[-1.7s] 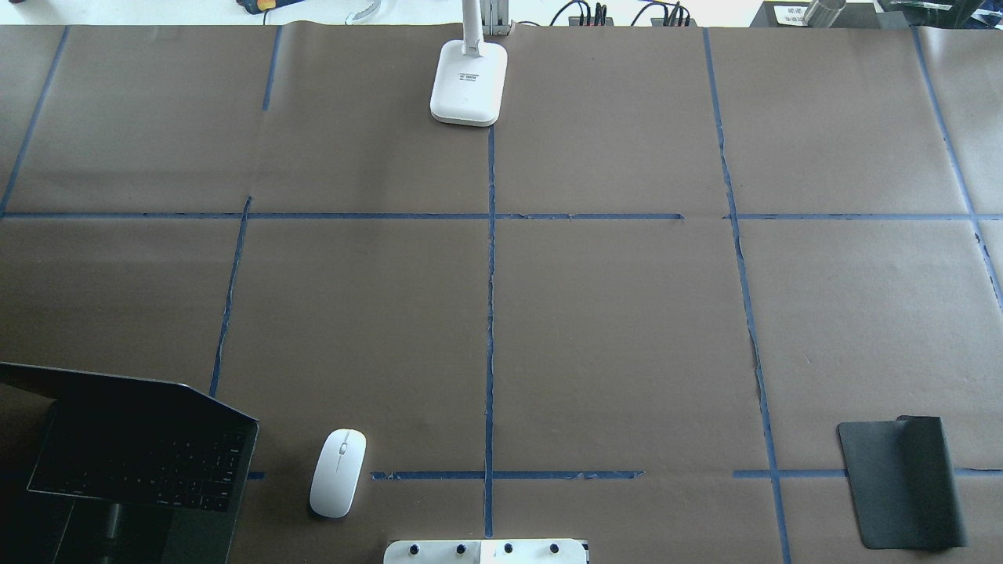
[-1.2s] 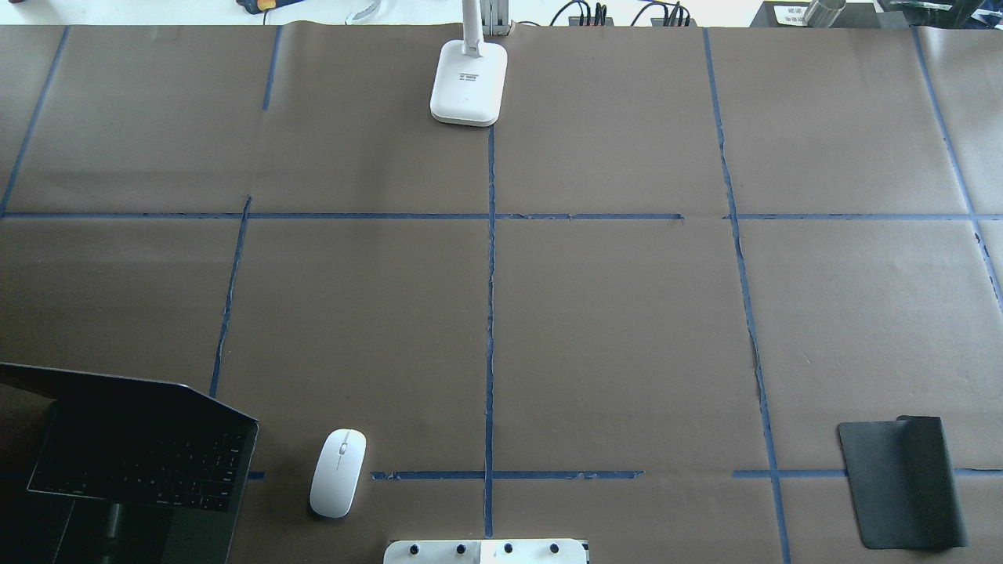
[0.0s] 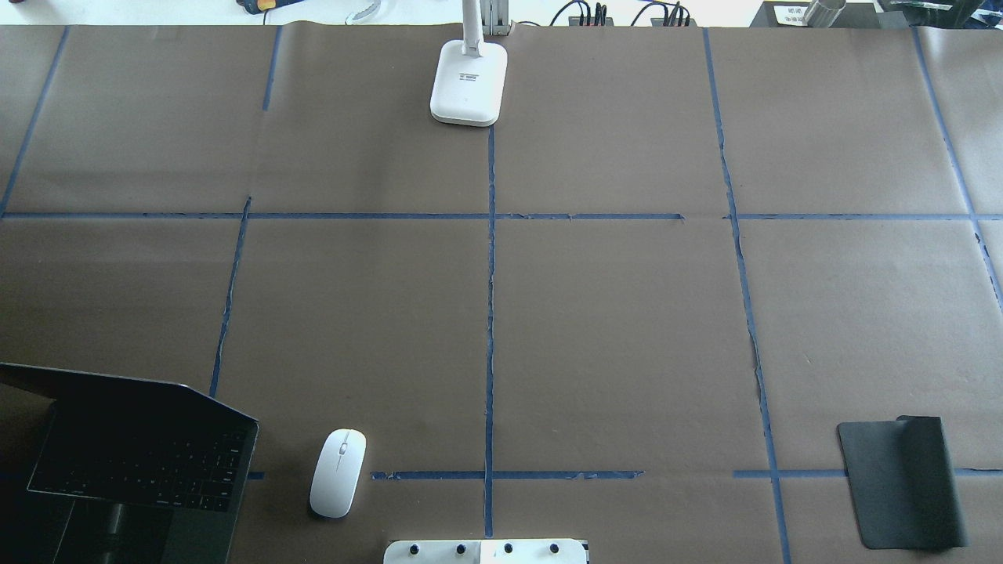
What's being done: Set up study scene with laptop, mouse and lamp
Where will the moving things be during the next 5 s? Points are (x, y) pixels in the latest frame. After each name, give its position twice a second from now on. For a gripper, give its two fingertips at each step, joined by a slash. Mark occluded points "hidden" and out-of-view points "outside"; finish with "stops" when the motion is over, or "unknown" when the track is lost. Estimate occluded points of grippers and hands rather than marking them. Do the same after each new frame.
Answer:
robot's left gripper: outside outside outside outside outside outside/(17, 268) outside/(50, 281) (16, 373)/(70, 304) (30, 393)/(80, 324) (33, 402)/(81, 332) (38, 403)/(83, 338)

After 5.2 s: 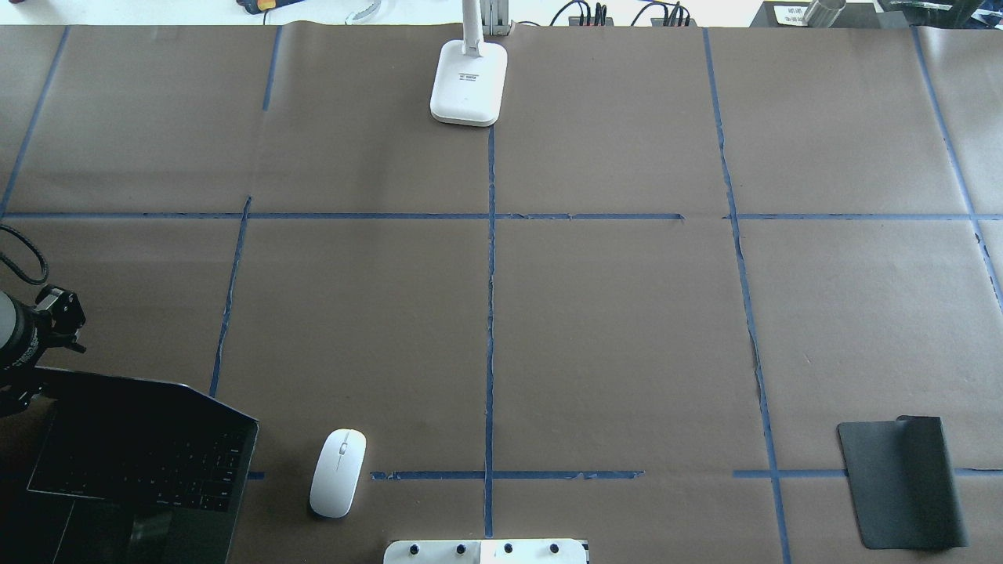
grey open laptop: (122, 470) (115, 482) (117, 476) (166, 362) (194, 292) (218, 258) (313, 229) (377, 248) (423, 246) (432, 241) (441, 240)
robot's left gripper: (43, 393)/(78, 343) (41, 370)/(44, 366) (33, 359)/(35, 355) (81, 267)/(83, 264) (126, 187)/(127, 183) (190, 148)/(190, 144) (265, 134)/(265, 131) (333, 155)/(333, 151) (386, 159)/(386, 156) (408, 151)/(408, 147) (420, 156)/(420, 153)

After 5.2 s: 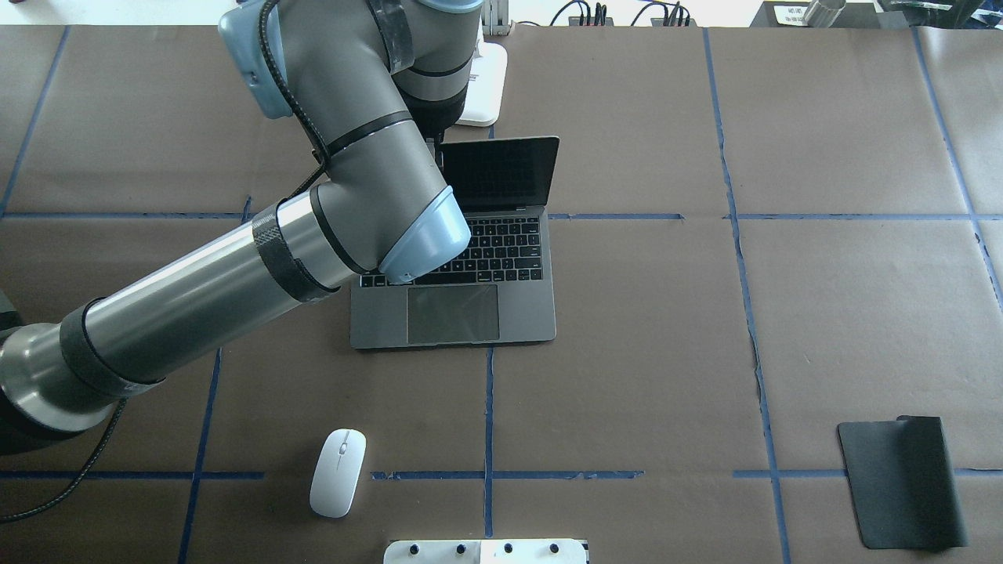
robot's left gripper: (425, 157)/(425, 154) (438, 157)/(438, 154) (444, 158)/(444, 152) (444, 175)/(442, 132) (401, 194)/(411, 129) (296, 238)/(337, 174) (210, 268)/(273, 213) (126, 303)/(206, 262) (94, 305)/(180, 272) stops
robot's right gripper: outside outside outside outside outside outside outside (952, 258)/outside (928, 339)/(987, 352) (904, 404)/(965, 415) (887, 443)/(950, 452)

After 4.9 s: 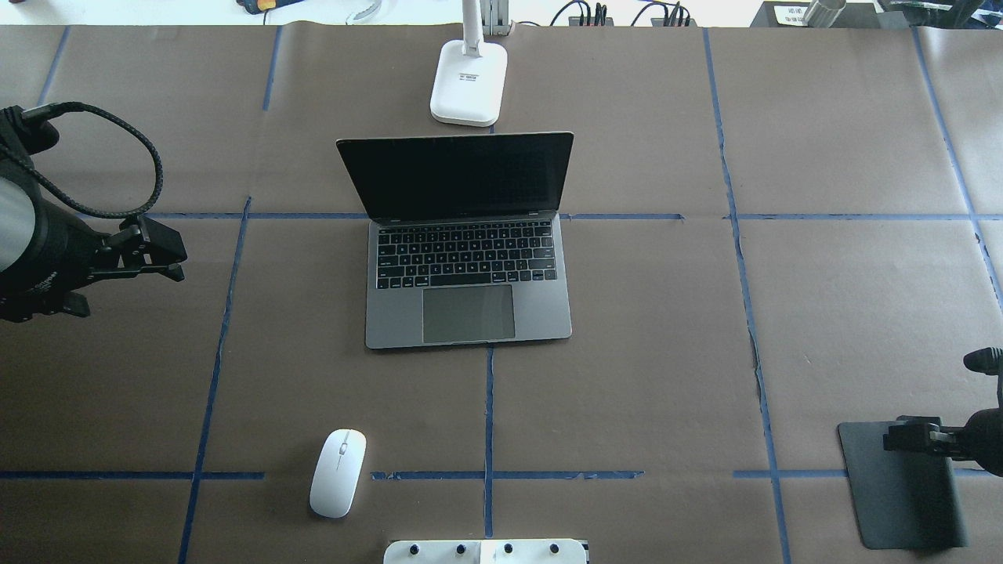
dark mouse pad: (901, 484) (901, 484) (903, 484) (904, 484) (904, 484) (887, 473) (869, 462) (851, 450) (772, 393) (689, 332) (643, 315)
robot's left gripper: (89, 305)/(176, 273) (90, 303)/(176, 271) (93, 302)/(179, 269) (93, 302)/(180, 269) (93, 302)/(180, 269) (94, 301)/(180, 268) (95, 300)/(181, 268) (95, 298)/(181, 265) (88, 289)/(174, 257) (73, 269)/(159, 239) (67, 263)/(154, 233)
robot's right gripper: (887, 437)/(949, 447) (897, 451)/(960, 459) (925, 461)/(985, 468) (928, 463)/(987, 470) (916, 465)/(973, 470) (924, 467)/(950, 470) (934, 467)/(935, 467) (891, 442)/(892, 442) (808, 384)/(809, 385) (712, 315)/(713, 315) (662, 293)/(663, 293)

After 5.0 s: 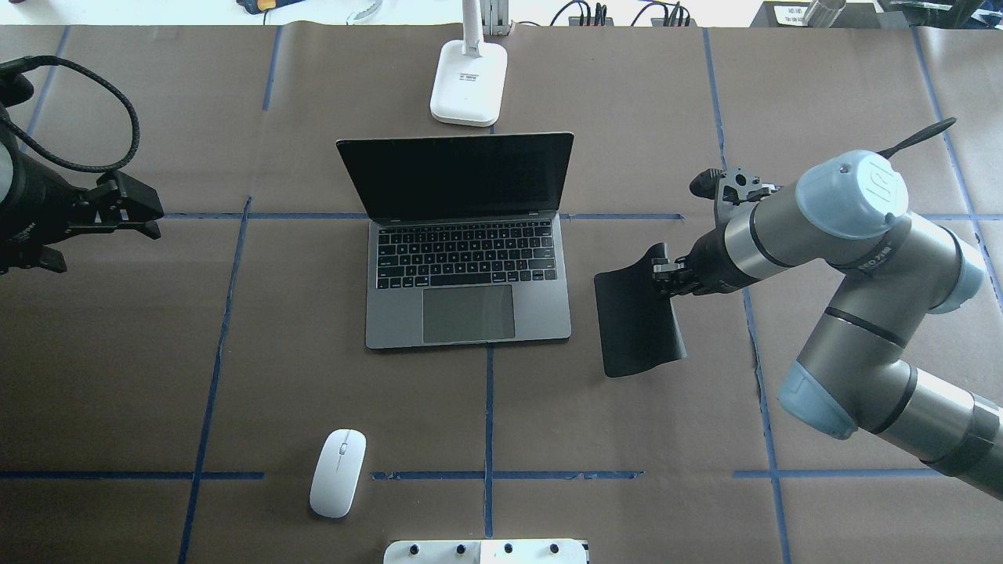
robot's left gripper: (66, 262)/(153, 231) (60, 253)/(148, 221) (64, 249)/(151, 217) (66, 249)/(153, 217) (74, 257)/(160, 226) (156, 343)/(238, 324) (255, 410)/(328, 404) (287, 453)/(355, 454) (303, 460)/(368, 462) (304, 467)/(368, 469) (306, 469)/(369, 471)
robot's right gripper: (659, 293)/(660, 293) (641, 293)/(642, 293) (645, 288)/(646, 288) (635, 283)/(673, 286) (653, 257)/(709, 263) (713, 231)/(779, 232) (822, 201)/(896, 190) (887, 196)/(963, 177) stops

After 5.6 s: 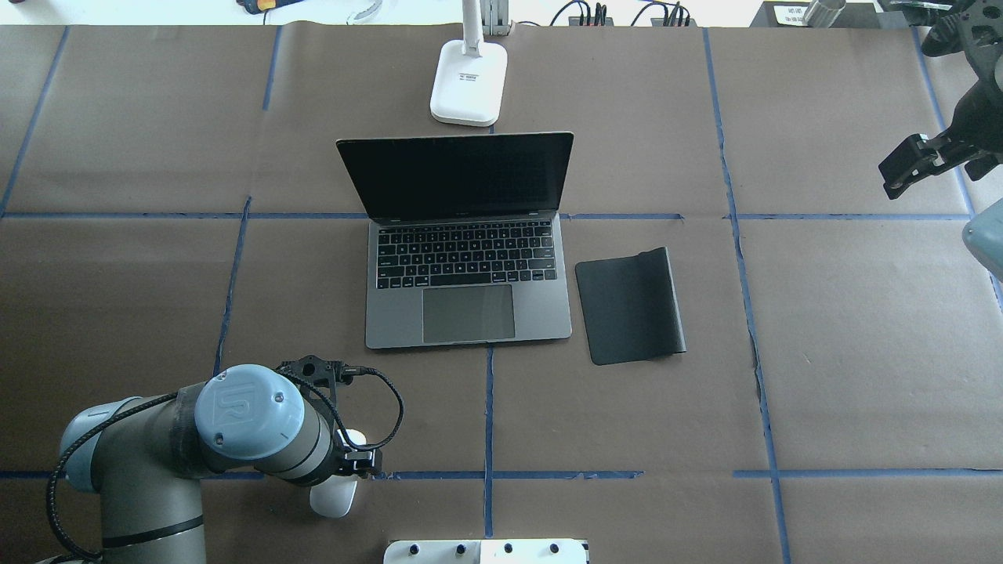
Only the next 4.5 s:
white computer mouse: (337, 473) (349, 447) (360, 421) (389, 384) (469, 333) (561, 304) (607, 289) (622, 282) (624, 286) (628, 291)
robot's left gripper: (308, 470)/(367, 470) (318, 471)/(361, 471) (326, 449)/(368, 446) (366, 385)/(408, 381) (441, 338)/(482, 331) (545, 308)/(587, 297) (588, 295)/(630, 283) (603, 288)/(642, 277) (606, 294)/(644, 283) (610, 298)/(648, 288)
robot's right gripper: (888, 193)/(964, 175) (889, 192)/(964, 174) (893, 191)/(968, 174) (932, 203)/outside outside outside outside stops

